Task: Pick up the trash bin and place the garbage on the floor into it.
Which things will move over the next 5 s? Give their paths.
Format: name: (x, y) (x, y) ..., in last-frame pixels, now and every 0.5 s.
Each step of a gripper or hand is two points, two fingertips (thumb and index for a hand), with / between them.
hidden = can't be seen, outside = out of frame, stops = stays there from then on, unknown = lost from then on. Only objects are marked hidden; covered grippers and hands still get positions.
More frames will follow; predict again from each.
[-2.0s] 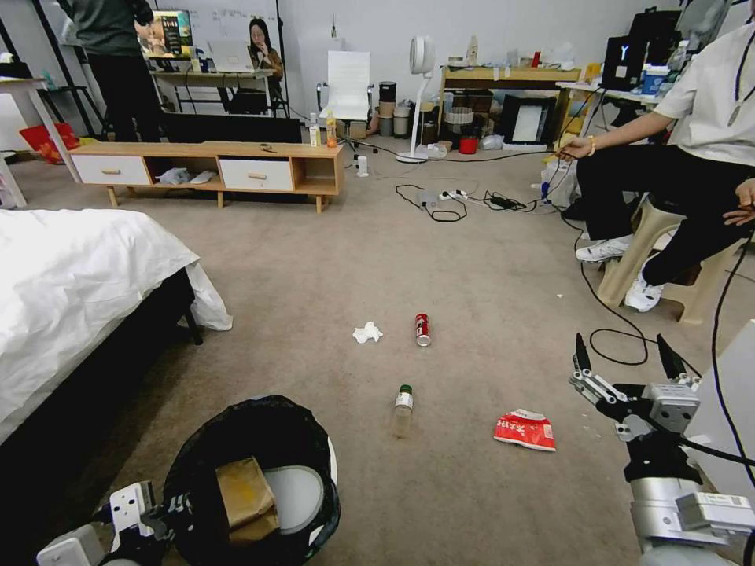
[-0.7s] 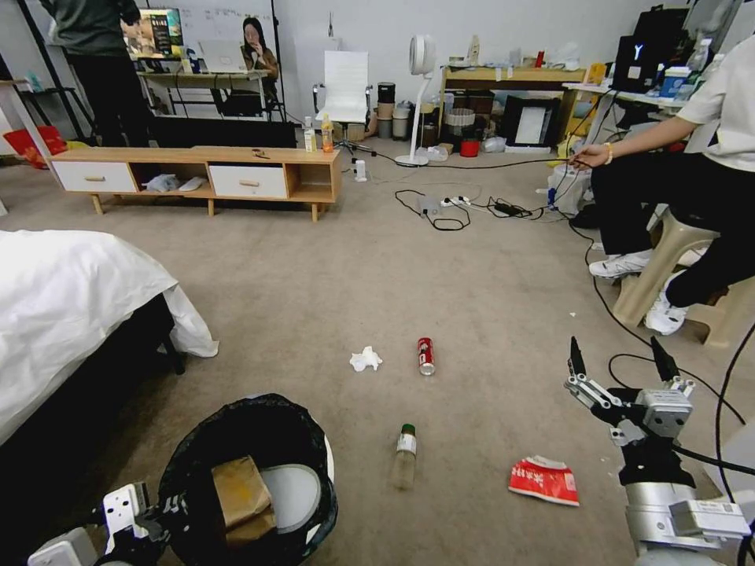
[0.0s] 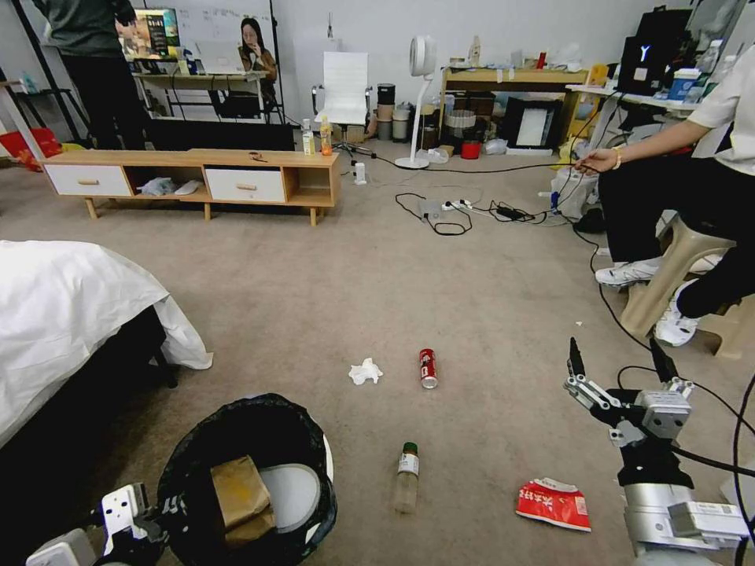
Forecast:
trash bin with black liner: (247, 482) (247, 482) (244, 482) (244, 483) (245, 485) (247, 486) (248, 488) (249, 492) (250, 494) stops
robot's left gripper: (183, 488)/(184, 487) (182, 488)/(184, 487) (180, 488)/(181, 488) (181, 489)/(182, 488) (182, 490)/(183, 489) (184, 491)/(185, 490) (185, 492)/(186, 492) (186, 497)/(187, 496) (187, 499)/(188, 498) stops
robot's right gripper: (653, 347)/(574, 345) (655, 346)/(575, 344) (631, 339)/(560, 347) (606, 376)/(550, 391) (581, 403)/(543, 434) (562, 438)/(547, 486) (573, 466)/(563, 517) (585, 481)/(574, 528) (581, 477)/(570, 521) (581, 481)/(569, 519) (592, 488)/(579, 524)

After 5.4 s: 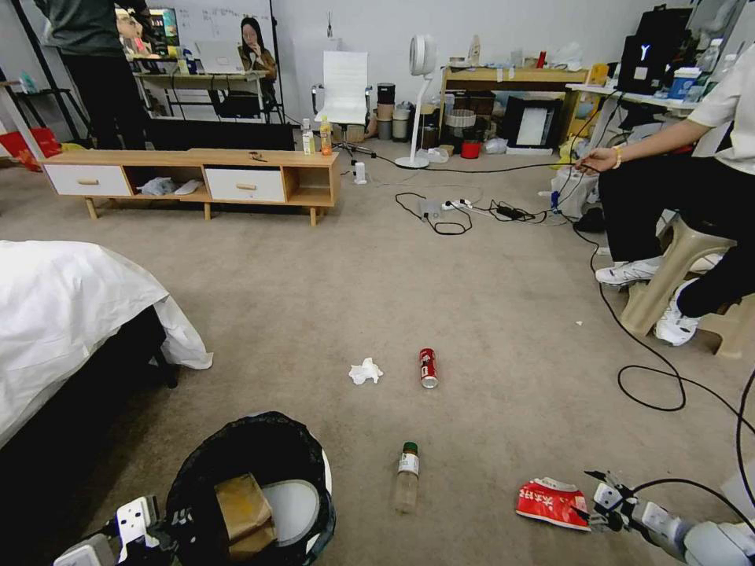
trash bin with black liner: (250, 499) (251, 499) (251, 499) (251, 500) (252, 500) (253, 499) (254, 498) (248, 489) (237, 475) (234, 469) (233, 468)
flattened red paper cup: (553, 505) (553, 505) (553, 505) (548, 498) (542, 491) (536, 484) (530, 477) (490, 422) (427, 335) (341, 314) (253, 356)
robot's left gripper: (189, 503)/(190, 503) (189, 503)/(190, 502) (189, 503)/(190, 502) (191, 505)/(192, 504) (189, 506)/(191, 505) (190, 507)/(191, 506) (192, 506)/(193, 505) (192, 495)/(193, 495) (172, 482)/(174, 481) (171, 472)/(172, 472) (170, 471)/(171, 470)
robot's right gripper: (592, 475)/(576, 510) (586, 470)/(570, 503) (581, 472)/(565, 505) (573, 469)/(557, 501) (557, 467)/(544, 493) (550, 483)/(547, 489) (548, 490)/(548, 490) (522, 418)/(522, 418) (463, 335)/(463, 335) (349, 302)/(349, 302) (270, 354)/(270, 354)

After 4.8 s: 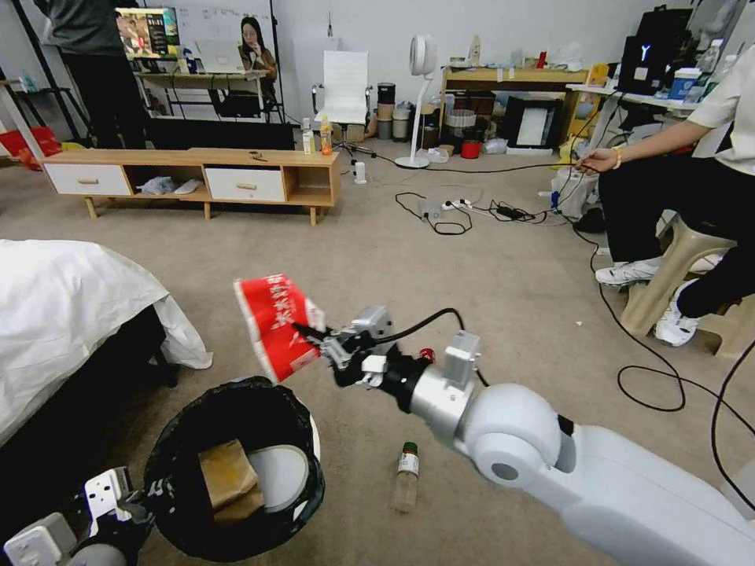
trash bin with black liner: (235, 468) (232, 467) (231, 466) (234, 465) (239, 466) (240, 467) (241, 468) (234, 473) (230, 475) (229, 480) (224, 485)
flattened red paper cup: (280, 327) (240, 390) (243, 439) (260, 446) (262, 456) (263, 452) (261, 452) (256, 458) (252, 460) (250, 465) (247, 469)
robot's left gripper: (171, 471)/(172, 470) (167, 470)/(169, 469) (167, 468)/(169, 467) (171, 467)/(172, 467) (175, 467)/(177, 467) (178, 468)/(180, 468) (179, 469)/(180, 469) (171, 475)/(172, 475) (168, 478)/(169, 477) (165, 484)/(166, 483) (161, 489)/(162, 488)
robot's right gripper: (298, 330)/(298, 330) (258, 391)/(257, 392) (266, 432)/(265, 432) (281, 440)/(280, 440) (283, 446)/(282, 448) (294, 424)/(268, 450) (297, 402)/(248, 447) (319, 318)/(266, 351) (416, 218)/(363, 230) (529, 231)/(467, 246) (501, 311)/(443, 327)

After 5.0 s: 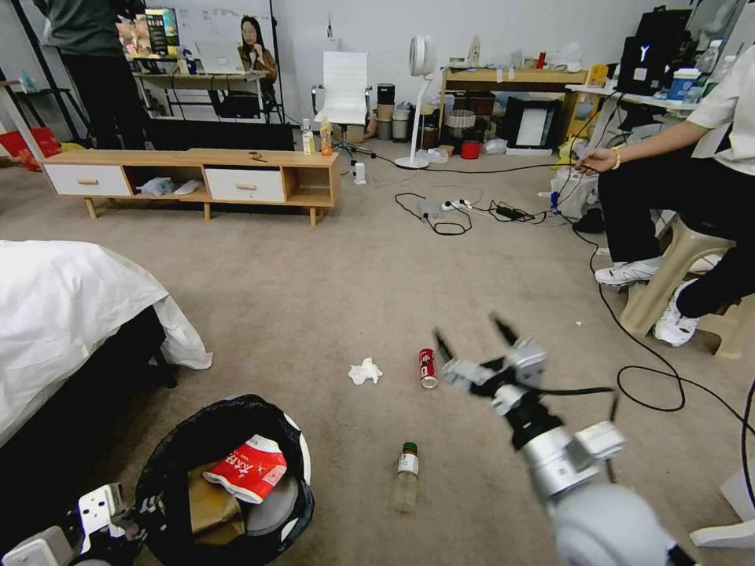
robot's right gripper: (501, 311)/(443, 327) (443, 407)/(394, 410) (438, 463)/(391, 457) (440, 474)/(396, 464) (419, 473)/(379, 462) (421, 471)/(384, 462) (423, 474)/(387, 465) (423, 477)/(388, 470) (425, 481)/(391, 475) (423, 488)/(390, 483) (421, 493)/(399, 491)

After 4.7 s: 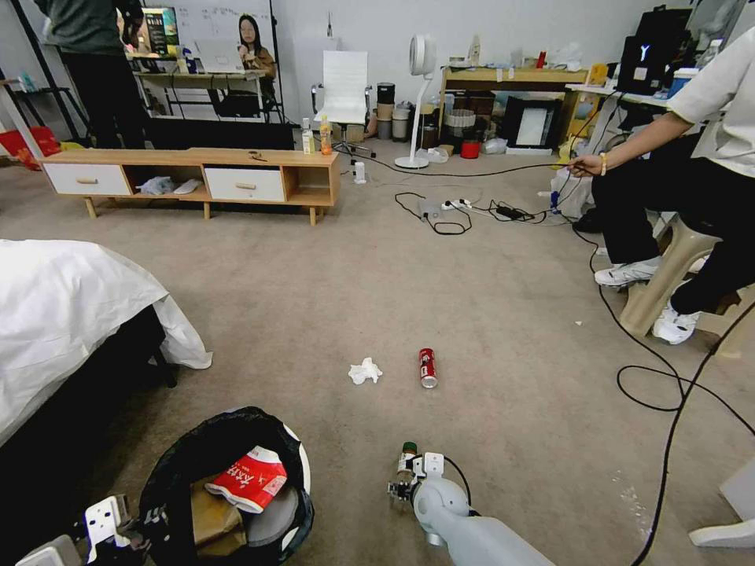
trash bin with black liner: (226, 496) (228, 495) (229, 492) (230, 486) (233, 481) (235, 479) (235, 476) (237, 474) (240, 475) stops
flattened red paper cup: (248, 480) (249, 479) (250, 475) (250, 468) (253, 464) (255, 462) (256, 460) (257, 457) (260, 456) (264, 458) (267, 460)
clear bottle with green cap: (406, 478) (409, 478) (402, 442) (385, 356) (310, 347) (249, 380) (252, 423) (255, 447) (253, 453) (256, 455) (263, 459)
robot's left gripper: (163, 501)/(164, 500) (166, 501)/(167, 500) (166, 499)/(168, 499) (168, 490)/(169, 489) (171, 485)/(172, 484) (173, 481)/(174, 480) (173, 479)/(174, 478) (175, 477)/(176, 477) (180, 478)/(181, 477) stops
robot's right gripper: (424, 490)/(392, 486) (418, 494)/(403, 493) (409, 472)/(395, 471) (396, 371)/(382, 373) (310, 332)/(292, 336) (262, 395)/(241, 403) (268, 447)/(249, 459) (274, 468)/(256, 481) (266, 474)/(248, 486) (278, 471)/(261, 482) (284, 455)/(249, 476)

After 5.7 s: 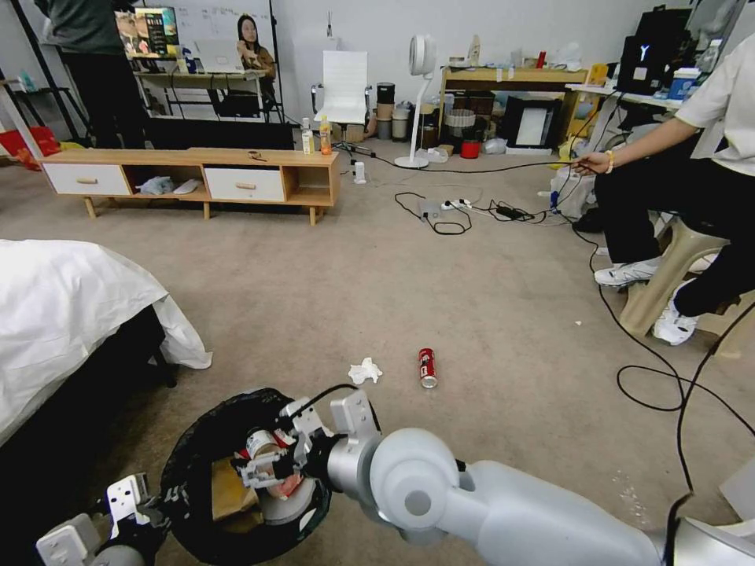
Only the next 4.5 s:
trash bin with black liner: (245, 478) (239, 479) (225, 483) stops
flattened red paper cup: (271, 462) (268, 463) (254, 467) stops
clear bottle with green cap: (271, 465) (265, 466) (252, 471) stops
human hand on the left: (577, 160)/(572, 167) (576, 162)/(571, 167) (576, 158)/(571, 165) (576, 157)/(571, 164) (575, 160)/(570, 167) (575, 160)/(570, 167) (576, 160)/(571, 167) (582, 164)/(574, 171) (603, 170)/(595, 177) (619, 176)/(609, 183)
robot's left gripper: (185, 479)/(186, 478) (180, 481)/(181, 480) (163, 487)/(164, 487) (161, 490)/(162, 490) (164, 488)/(166, 487) (165, 485)/(166, 484) (167, 485)/(168, 484) (161, 485)/(163, 484) stops
robot's right gripper: (290, 436)/(235, 466) (314, 339)/(257, 359) (460, 180)/(404, 179) (596, 211)/(523, 219) (607, 310)/(530, 319) (612, 360)/(535, 362) (606, 367)/(530, 368) (604, 365)/(529, 367) stops

